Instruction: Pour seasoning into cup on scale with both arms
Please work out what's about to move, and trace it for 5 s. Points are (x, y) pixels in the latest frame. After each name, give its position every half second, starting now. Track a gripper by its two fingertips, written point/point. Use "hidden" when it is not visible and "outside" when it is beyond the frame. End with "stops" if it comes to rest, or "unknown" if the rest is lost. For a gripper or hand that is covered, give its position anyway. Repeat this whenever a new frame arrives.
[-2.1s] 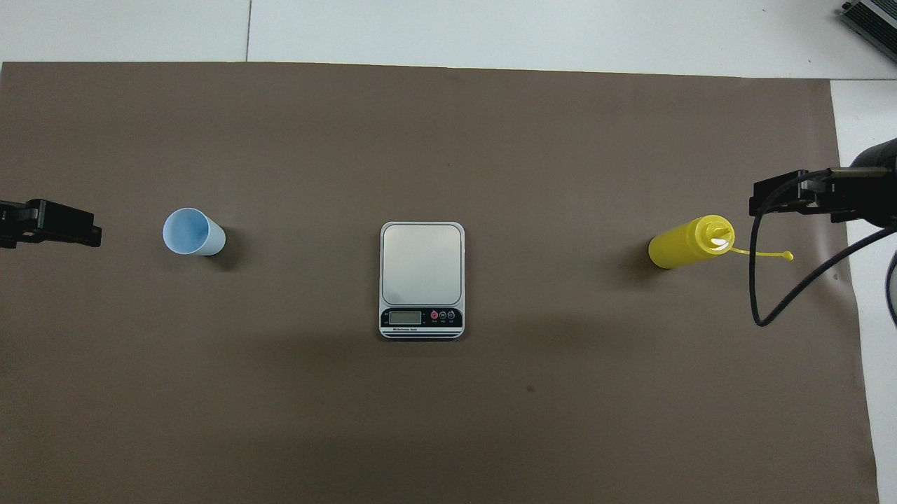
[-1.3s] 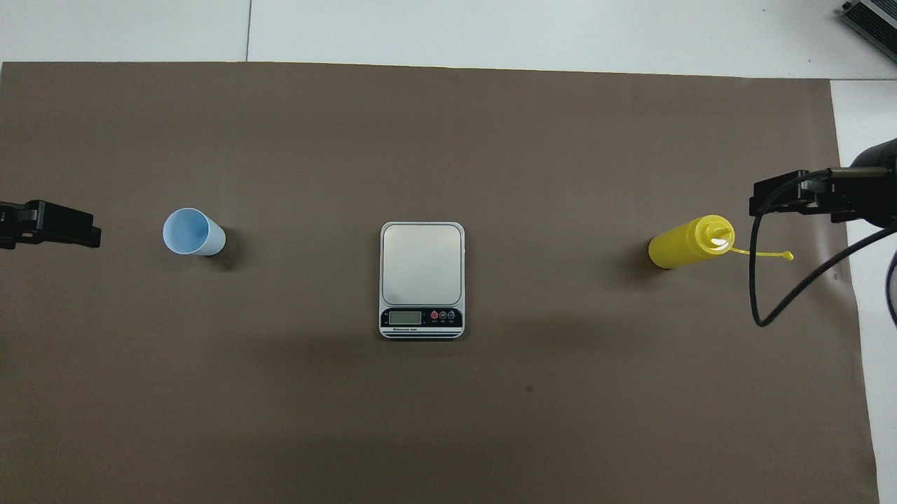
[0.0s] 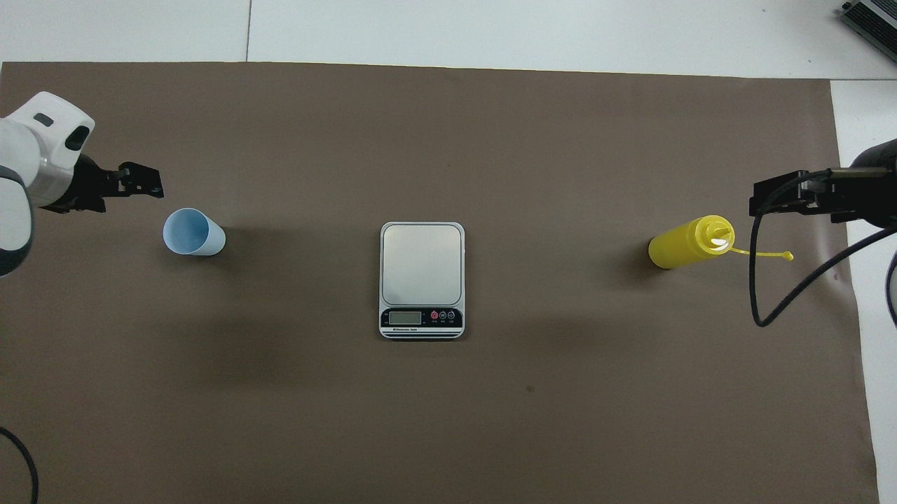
light blue cup: (193, 232) (193, 232) (194, 232) (195, 232) (193, 197) (288, 192) (368, 217) (415, 239) (419, 258) stops
robot's left gripper: (154, 188)/(99, 202) (192, 218)/(143, 234) (195, 228)/(148, 242) (179, 233)/(175, 234) (161, 198)/(159, 199) (269, 199)/(267, 199) (370, 220)/(368, 220) (395, 249)/(393, 249) (401, 260)/(399, 261) (395, 242)/(380, 246) (310, 202)/(248, 215)
robot's right gripper: (834, 211)/(756, 206) (834, 211)/(756, 206) (834, 211)/(756, 206) (834, 211)/(756, 206) (834, 211)/(756, 206) (834, 212)/(755, 206) (831, 216)/(753, 210) (836, 221)/(759, 222) (843, 215)/(774, 235) (843, 212)/(791, 247) (831, 230)/(795, 269)

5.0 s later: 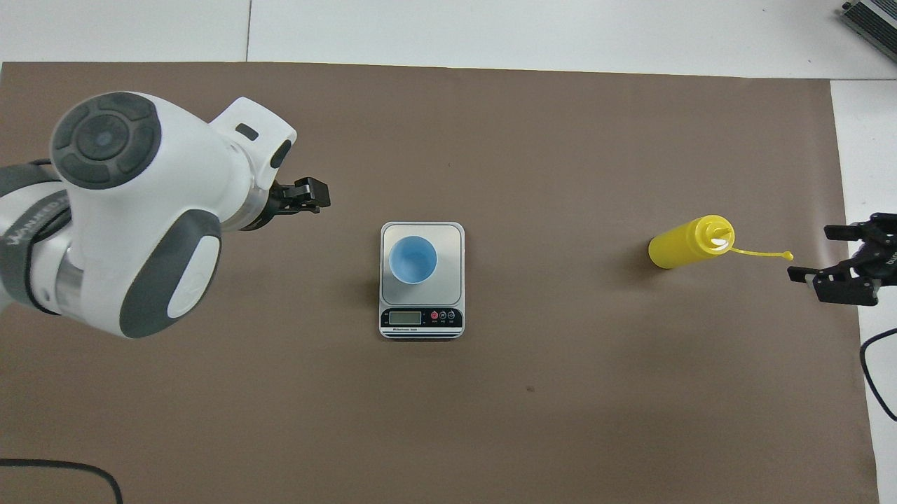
yellow squeeze bottle: (691, 242) (691, 242) (691, 242) (691, 242) (687, 237) (680, 223) (673, 205) (636, 177) (579, 146) (530, 149) (517, 162)
robot's left gripper: (311, 202)/(249, 215) (205, 212)/(134, 223) (139, 228)/(65, 231) (120, 234)/(46, 235) (87, 222)/(7, 225) (97, 224)/(17, 229) stops
robot's right gripper: (831, 230)/(795, 269) (778, 248)/(751, 286) (745, 239)/(718, 275) (702, 226)/(675, 263) (689, 208)/(662, 244) (673, 206)/(655, 231) (651, 176)/(635, 197) (595, 150)/(578, 175) (567, 128)/(551, 157) (542, 130)/(532, 161) (515, 140)/(515, 172)

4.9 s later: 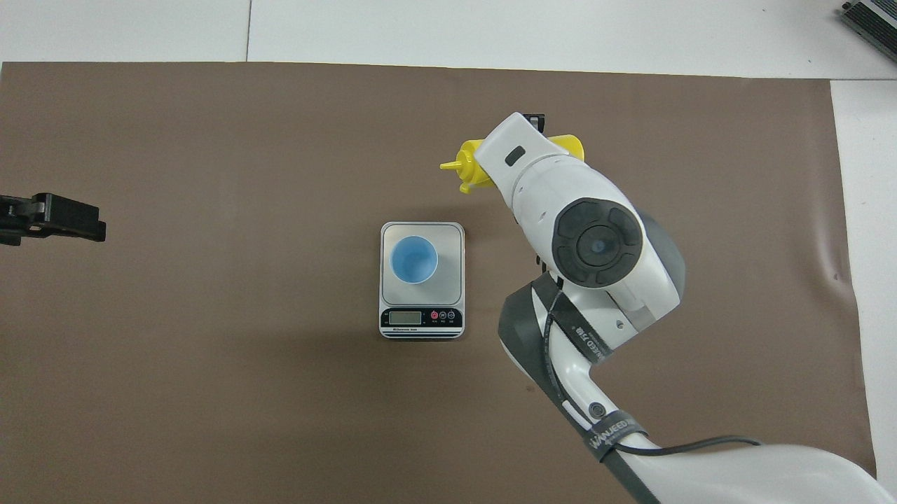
yellow squeeze bottle: (519, 160) (506, 176) (486, 198) (484, 207) (484, 206) (482, 205) (490, 200) (512, 192) (538, 185) (608, 172) (646, 172)
robot's right gripper: (519, 138)/(517, 170) (497, 156)/(507, 184) (474, 186)/(490, 210) (477, 191)/(494, 214) (477, 189)/(495, 212) (472, 190)/(490, 213) (473, 187)/(491, 211) (496, 176)/(506, 206) (544, 169)/(540, 202) (608, 162)/(595, 193) (641, 164)/(628, 193)

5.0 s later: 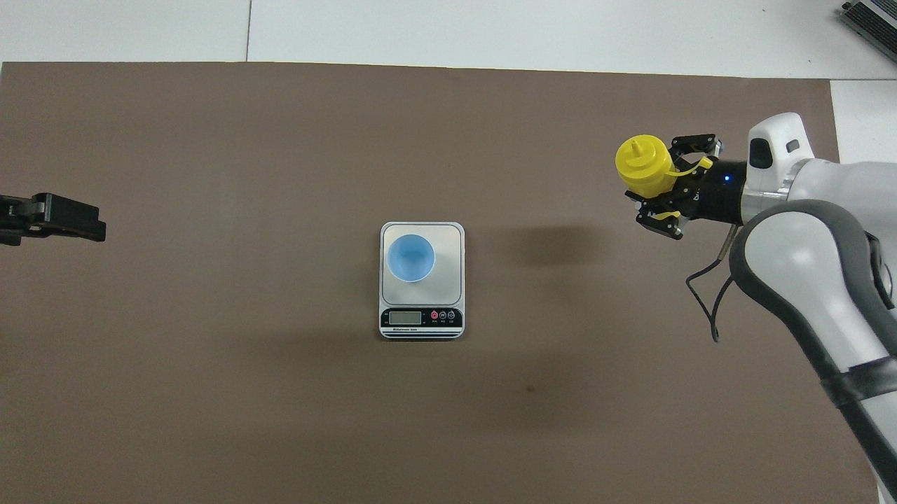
yellow squeeze bottle: (646, 172) (655, 191) (660, 201) (658, 220) (659, 226) (672, 229) stops
robot's right gripper: (641, 164)/(628, 193) (644, 176)/(627, 200) (644, 192)/(626, 215) (655, 202)/(628, 235) (662, 202)/(629, 240) (692, 211)/(653, 244) (695, 218)/(655, 251) (704, 239)/(664, 271) (745, 267)/(700, 294) (799, 269)/(750, 296) (882, 216)/(827, 249)

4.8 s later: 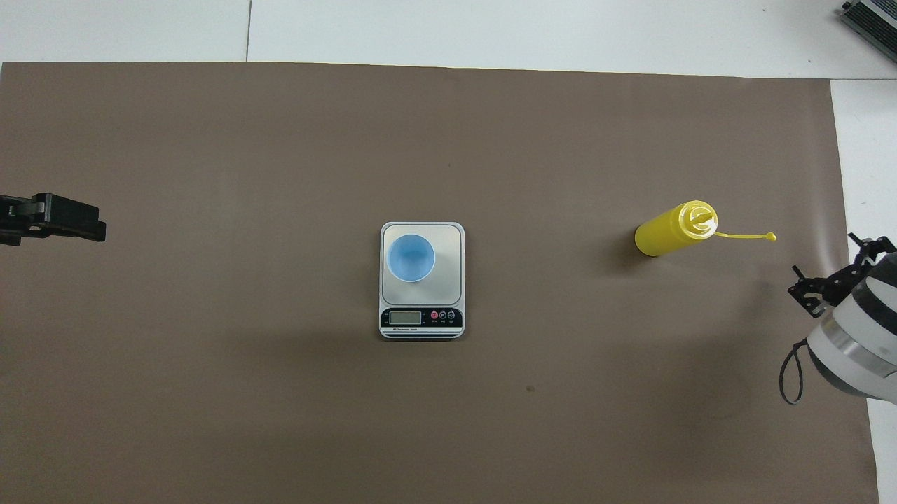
robot's right gripper: (853, 238)/(800, 269) outside/(893, 190) outside outside outside/(886, 1) outside/(834, 58) (854, 51)/(786, 109) (819, 144)/(740, 162) (820, 215)/(740, 215) (814, 228)/(733, 222) (815, 245)/(733, 240)

